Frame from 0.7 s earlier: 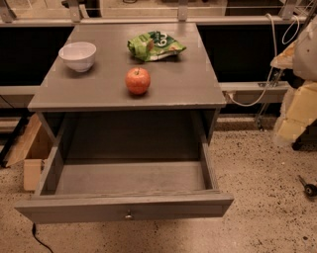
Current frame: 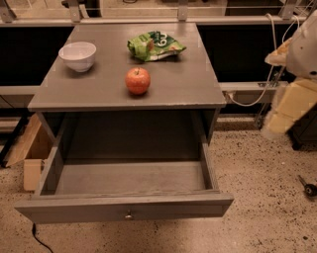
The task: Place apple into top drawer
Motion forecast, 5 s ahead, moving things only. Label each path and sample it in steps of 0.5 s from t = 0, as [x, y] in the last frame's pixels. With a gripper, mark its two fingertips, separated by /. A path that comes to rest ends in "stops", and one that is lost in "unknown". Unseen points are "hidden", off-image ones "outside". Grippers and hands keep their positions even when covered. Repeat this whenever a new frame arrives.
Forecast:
red apple: [138, 81] [138, 81] [138, 81] [138, 81] [138, 81] [138, 81] [138, 81] [138, 81] [136, 80] [136, 78] [149, 76]
robot gripper: [267, 135]/[266, 60] [244, 124]/[250, 55] [221, 113]/[233, 51] [198, 104]/[215, 50] [175, 101]/[195, 54] [152, 97]/[174, 59] [140, 94]/[161, 61] [133, 92]/[153, 62] [130, 88]/[145, 66] [132, 85]/[142, 67] [144, 84]/[155, 64]

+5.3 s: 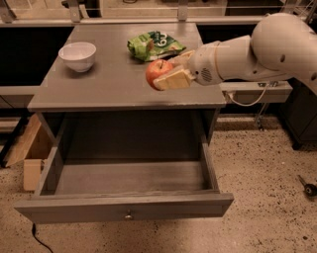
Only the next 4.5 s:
red apple: [160, 75] [157, 83] [148, 101] [136, 135] [129, 155] [131, 155] hidden hidden [139, 149] [140, 148]
robot gripper: [156, 85]/[166, 63] [153, 93]/[164, 70] [145, 113]/[154, 87] [132, 146]/[143, 121] [123, 165]/[135, 143] [126, 164]/[137, 143] [131, 161]/[142, 142] [134, 159]/[145, 141] [134, 158]/[146, 140] [135, 158]/[148, 139]

